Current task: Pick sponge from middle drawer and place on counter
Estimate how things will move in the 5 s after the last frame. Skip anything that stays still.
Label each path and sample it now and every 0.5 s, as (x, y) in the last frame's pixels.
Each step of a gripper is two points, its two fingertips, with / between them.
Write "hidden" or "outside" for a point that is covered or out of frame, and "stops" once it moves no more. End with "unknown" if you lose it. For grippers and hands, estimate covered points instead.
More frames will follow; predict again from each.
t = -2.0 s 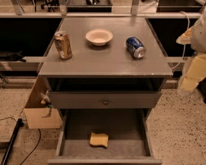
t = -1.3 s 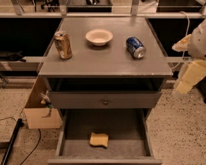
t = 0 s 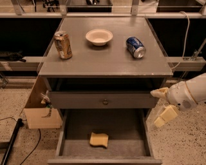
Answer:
white robot gripper with yellow fingers: (151, 92)/(153, 128) (150, 98)/(144, 128) (146, 104)/(131, 130) (145, 103)/(127, 127) (143, 110)/(123, 134) (136, 118)/(116, 142) (126, 121)/(105, 142) (124, 122)/(104, 143) (117, 123)/(100, 145) (113, 125)/(98, 148) (112, 126)/(98, 149)

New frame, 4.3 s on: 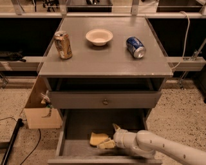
yellow sponge: (99, 140) (99, 140) (99, 140) (99, 140) (99, 140) (96, 141) (96, 141) (96, 141) (97, 139) (102, 132) (106, 128)
white robot gripper with yellow fingers: (113, 124)/(98, 147) (112, 126)/(98, 149) (111, 127)/(98, 150) (109, 130)/(97, 151) (107, 133)/(97, 150) (104, 136)/(98, 146) (104, 136)/(98, 146) (104, 136)/(98, 145) (105, 135)/(99, 143) (109, 128)/(104, 135) (113, 124)/(108, 130)

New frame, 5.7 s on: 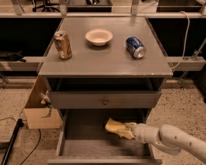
yellow sponge: (115, 127) (120, 126) (124, 125) (126, 126) (127, 128) (128, 125) (130, 117) (129, 105) (132, 93) (138, 81) (145, 69)
white robot gripper with yellow fingers: (123, 124)/(117, 130) (127, 123)/(122, 130) (132, 122)/(126, 129) (134, 122)/(128, 132) (136, 122)/(131, 135) (138, 120)/(132, 132) (140, 112)/(134, 125) (138, 100)/(132, 112) (142, 88)/(136, 100) (149, 76)/(142, 88) (155, 64)/(148, 76)

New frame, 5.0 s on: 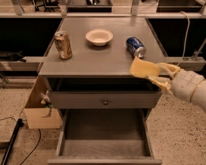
yellow sponge: (145, 69) (146, 66) (141, 54) (132, 37) (130, 33) (130, 35) (128, 34) (124, 38) (121, 43) (118, 50) (117, 53)
white robot gripper with yellow fingers: (155, 64)/(148, 76) (157, 61)/(149, 73) (152, 48)/(144, 61) (143, 31)/(135, 43) (141, 26)/(133, 39) (141, 28)/(133, 41) (138, 28)/(131, 40) (135, 31)/(128, 43) (131, 36)/(125, 48) (127, 42)/(122, 54) (126, 45)/(121, 57)

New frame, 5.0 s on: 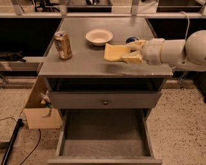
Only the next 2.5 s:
yellow sponge: (117, 53) (114, 55) (114, 56) (114, 56) (115, 58) (116, 60)
white robot gripper with yellow fingers: (126, 45)/(121, 57) (123, 48)/(118, 59) (122, 48)/(118, 59) (122, 48)/(118, 59) (127, 42)/(118, 66) (131, 37)/(118, 73)

